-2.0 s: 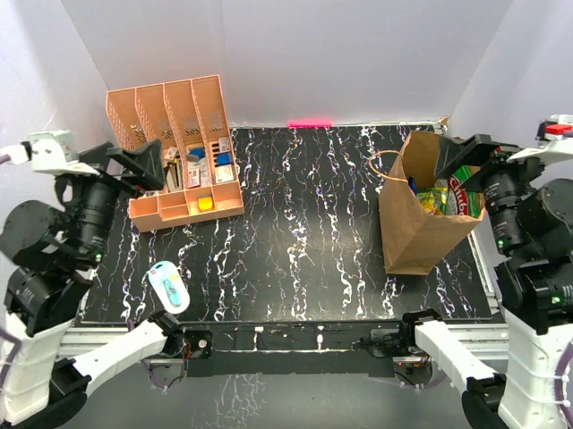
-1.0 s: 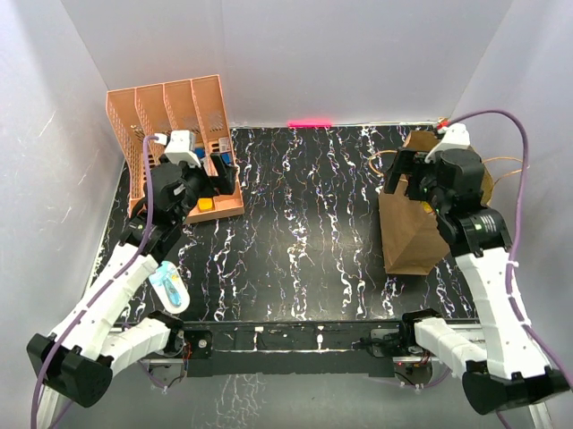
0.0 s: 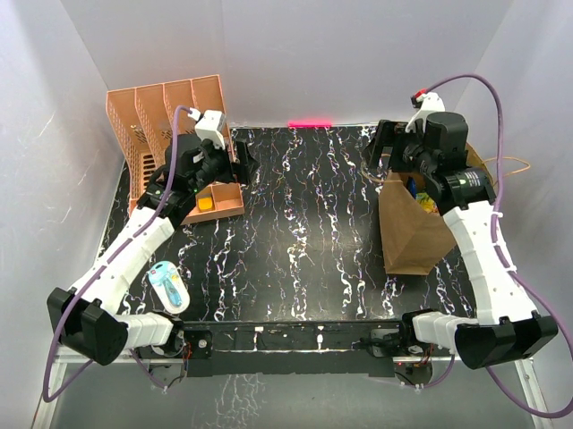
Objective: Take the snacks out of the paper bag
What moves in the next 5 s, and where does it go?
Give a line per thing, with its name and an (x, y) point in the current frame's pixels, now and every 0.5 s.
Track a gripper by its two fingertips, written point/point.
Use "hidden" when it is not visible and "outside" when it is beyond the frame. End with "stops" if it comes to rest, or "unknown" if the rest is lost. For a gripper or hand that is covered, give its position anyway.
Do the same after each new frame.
brown paper bag: (428, 204) (428, 204) (428, 204) (421, 204) (384, 199) (394, 198) (398, 198) (398, 198) (398, 198) (398, 198) (407, 186)
green Chuba cassava chips bag: hidden hidden hidden (452, 188) hidden hidden (424, 182) (424, 182) (424, 182) (424, 182) (415, 175)
small green and yellow snack packet: (432, 202) (432, 202) (432, 202) hidden hidden (397, 199) (398, 198) (398, 198) (398, 198) (398, 198) (408, 188)
blue salt and vinegar chips bag: (413, 189) (413, 189) (413, 189) (391, 193) (359, 202) hidden (377, 190) (377, 190) (377, 190) (377, 190) (396, 202)
robot's left gripper: (229, 159)/(258, 164) (229, 159)/(258, 164) (232, 161)/(260, 166) (233, 163)/(261, 167) (232, 163)/(260, 167) (231, 163)/(259, 167) (231, 164)/(260, 167) (232, 164)/(260, 167) (232, 165)/(260, 167) (232, 167)/(260, 169) (235, 171)/(263, 173)
robot's right gripper: (364, 151)/(394, 152) (368, 156)/(394, 149) (357, 174)/(377, 168) (329, 179)/(331, 178) (288, 186)/(289, 185) (315, 176)/(344, 170) (419, 150)/(461, 163) (465, 144)/(503, 164) (460, 148)/(482, 162) (467, 146)/(468, 147) (450, 109)/(451, 110)

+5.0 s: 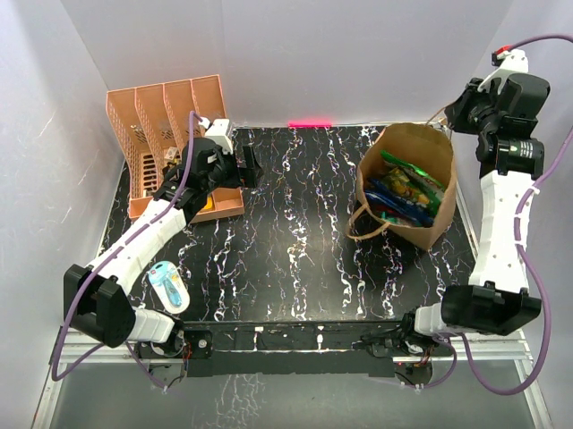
brown paper bag: (407, 185) (403, 210) (397, 206) (394, 216) (391, 221) (390, 222) (390, 223) (401, 216) (407, 211) (405, 209) (400, 220)
green Chuba cassava chips bag: (415, 174) (400, 196) (394, 199) (389, 216) (384, 217) (383, 218) (384, 215) (396, 208) (384, 204) (303, 209) (280, 259)
small green and yellow snack packet: (408, 187) hidden hidden hidden hidden hidden hidden hidden hidden (393, 205) (391, 207)
blue salt and vinegar chips bag: (397, 203) (394, 215) (383, 215) hidden hidden hidden hidden hidden hidden (387, 217) (385, 221)
robot's left gripper: (235, 171)/(263, 173) (249, 172)/(274, 173) (305, 182)/(320, 198) (373, 234)/(382, 273) (387, 229)/(383, 261) (385, 210)/(382, 229) (385, 214)/(385, 214) (390, 202)/(390, 202) (401, 176)/(401, 176) (300, 142)/(300, 142) (276, 226)/(276, 226)
robot's right gripper: (447, 108)/(448, 108) (410, 139)/(411, 139) (408, 143)/(409, 143) (409, 153)/(409, 153) (407, 156)/(408, 156) (407, 157)/(407, 157) (410, 157)/(411, 157) (432, 143)/(433, 143) (434, 146)/(435, 146) (430, 150)/(431, 150) (427, 157)/(428, 157)

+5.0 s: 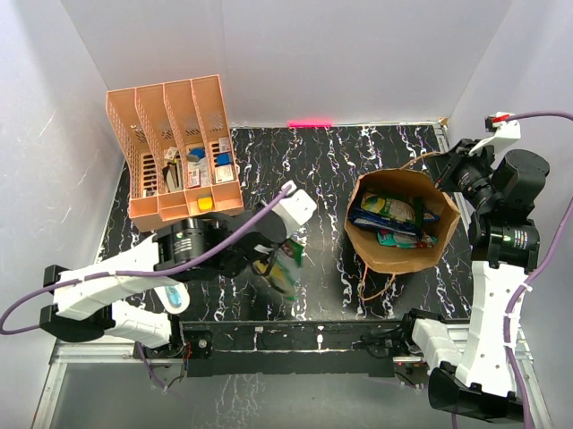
brown paper bag: (400, 221) (400, 222) (400, 223) (401, 223) (400, 222) (396, 229) (392, 237) stops
green Chuba cassava chips bag: (278, 263) (287, 275) (289, 278) (285, 265) (284, 254) stops
robot's left gripper: (275, 230)/(275, 230) (282, 267)/(282, 267) (288, 269)/(288, 269) (285, 241)/(285, 241) (284, 221)/(284, 222) (261, 185)/(291, 202) (312, 207)/(332, 230) (378, 250)/(384, 272) (391, 249)/(391, 261) (388, 221)/(389, 229) (392, 219)/(392, 232)
robot's right gripper: (427, 157)/(428, 157) (427, 157)/(428, 157) (426, 159)/(426, 159) (424, 160)/(425, 160) (422, 160)/(423, 160) (420, 160)/(421, 160) (408, 167)/(409, 167) (408, 165)/(409, 164) (409, 160)/(409, 160) stops

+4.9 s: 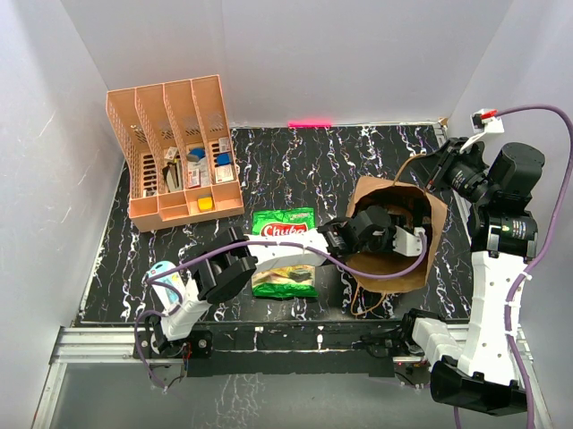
brown paper bag: (396, 235) (396, 235) (397, 231) (397, 231) (397, 231) (397, 230) (397, 230) (398, 228) (398, 224) (397, 231) (397, 231)
robot's left gripper: (391, 221)/(391, 233) (391, 217)/(391, 230) (391, 212)/(392, 222) (392, 214)/(392, 220) (390, 213)/(390, 221) (389, 213)/(389, 218) (389, 209)/(389, 214) (392, 198)/(392, 202) (392, 202)/(392, 206) (385, 210)/(385, 210) (391, 217)/(391, 217)

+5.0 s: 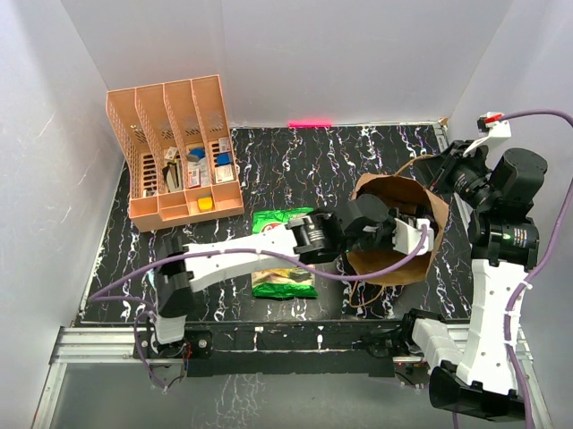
small green and yellow snack packet: hidden (351, 213) (303, 230) (280, 237) stops
robot's left gripper: (392, 220)/(392, 220) (328, 209)/(328, 210) (274, 228)/(274, 228) (280, 213)/(280, 214) (287, 223)/(287, 223) (287, 238)/(287, 238) (284, 243)/(284, 244) (275, 222)/(288, 246) (352, 245)/(361, 269) (388, 252)/(389, 257) (397, 221)/(398, 224)

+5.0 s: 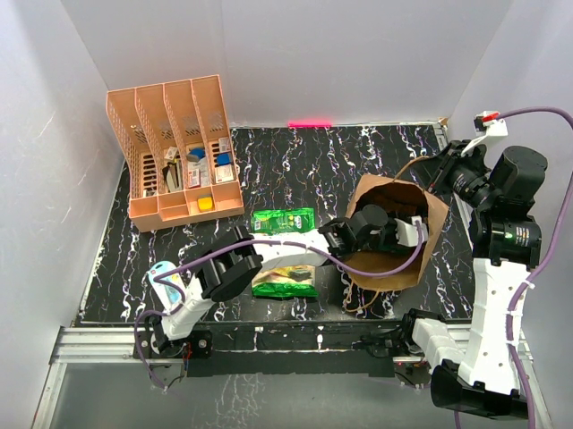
blue salt and vinegar chips bag: hidden hidden hidden hidden hidden hidden hidden (369, 229) (328, 207) hidden hidden
robot's left gripper: (398, 221)/(399, 223) (400, 226)/(401, 231) (398, 220)/(399, 228) (398, 205)/(399, 210) (388, 215)/(388, 215) (394, 219)/(394, 219) (391, 223)/(391, 223) (383, 204)/(383, 204) (313, 189)/(313, 189) (283, 233)/(283, 233) (281, 226)/(281, 226)

